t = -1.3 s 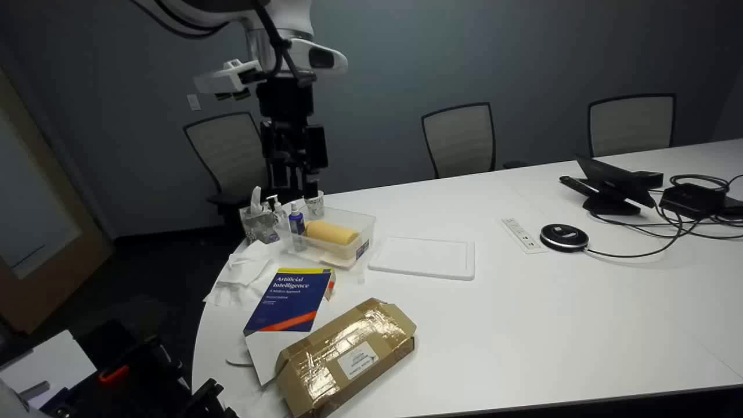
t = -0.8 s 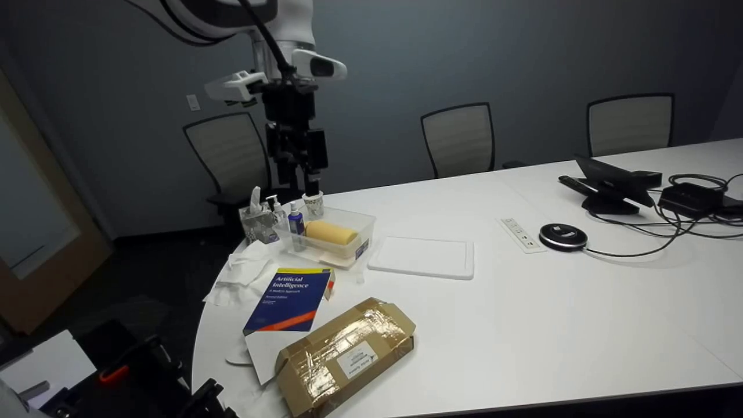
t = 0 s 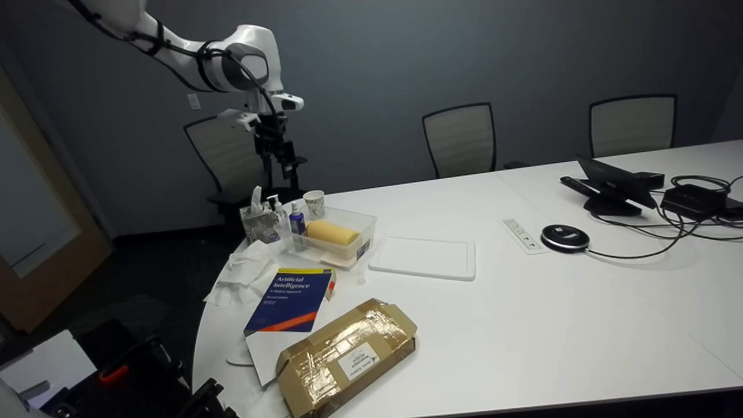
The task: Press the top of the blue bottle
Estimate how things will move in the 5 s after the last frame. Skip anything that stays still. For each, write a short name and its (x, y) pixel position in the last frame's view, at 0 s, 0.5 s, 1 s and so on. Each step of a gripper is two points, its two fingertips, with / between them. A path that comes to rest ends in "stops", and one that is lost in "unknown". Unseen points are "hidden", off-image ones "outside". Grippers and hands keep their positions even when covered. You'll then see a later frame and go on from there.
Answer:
gripper: (288, 178)/(270, 171) (281, 185)/(263, 179) (302, 197)/(284, 192) (303, 197)/(291, 194) (292, 202)/(291, 201) stops

